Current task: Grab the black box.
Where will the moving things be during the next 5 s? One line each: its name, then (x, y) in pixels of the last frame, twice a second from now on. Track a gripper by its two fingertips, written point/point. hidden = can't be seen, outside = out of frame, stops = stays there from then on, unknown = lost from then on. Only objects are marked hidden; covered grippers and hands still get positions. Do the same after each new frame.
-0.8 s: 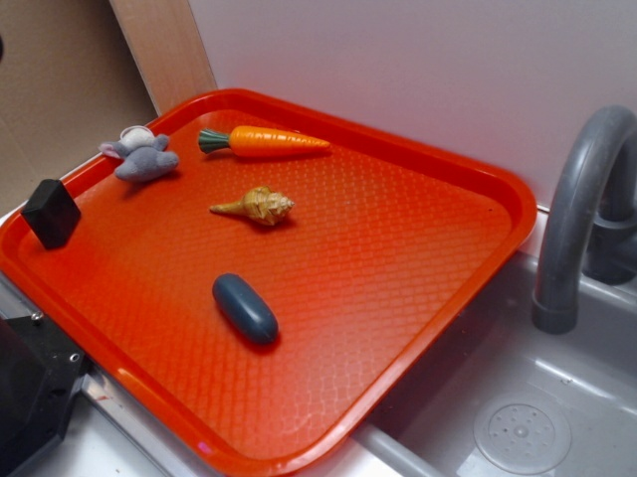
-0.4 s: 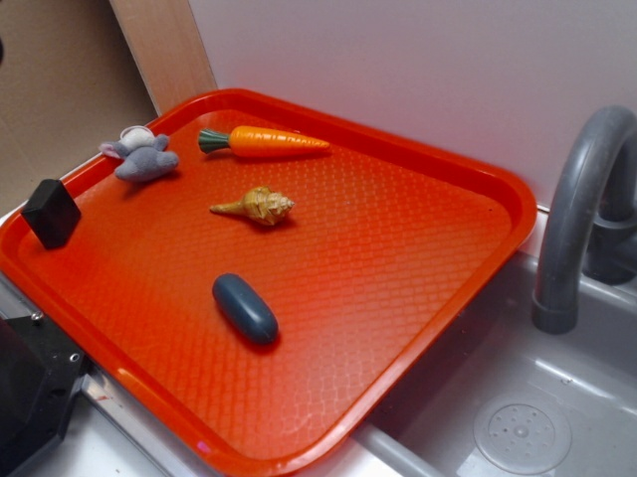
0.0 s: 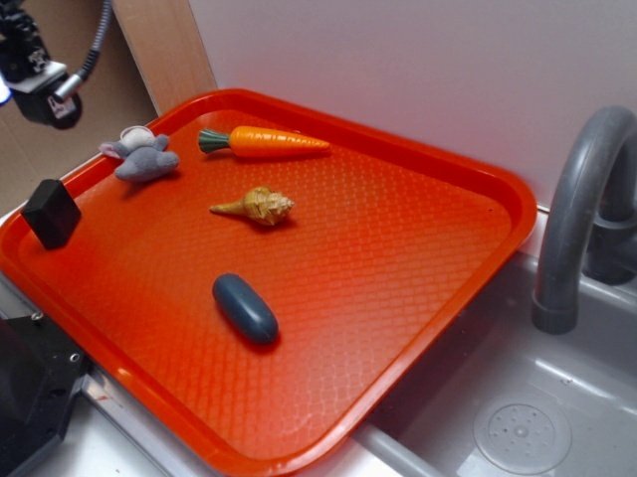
black box: (51, 214) (51, 214) (51, 214) (50, 214) (49, 215) (52, 219) (55, 224) (54, 226) (54, 226) (55, 228) (52, 217)
robot's right gripper: (9, 93)/(68, 107) outside/(16, 125) (38, 177)/(99, 163) (28, 186)/(89, 184) (23, 194)/(82, 192) (63, 204)/(107, 203) (84, 201)/(103, 201) (59, 150)/(89, 159) (40, 160)/(45, 200) (74, 210)/(74, 254) (93, 209)/(96, 241)

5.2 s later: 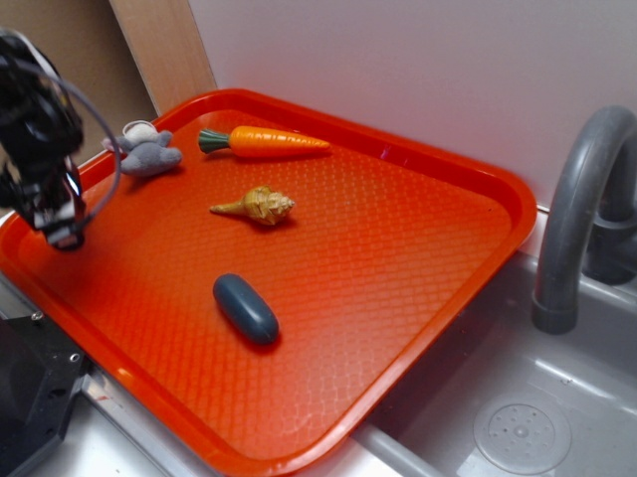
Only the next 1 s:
black box: (49, 204) (36, 105) (30, 34)
robot's right gripper: (86, 184)/(92, 216) (75, 79)/(105, 85) (68, 32)/(113, 32)

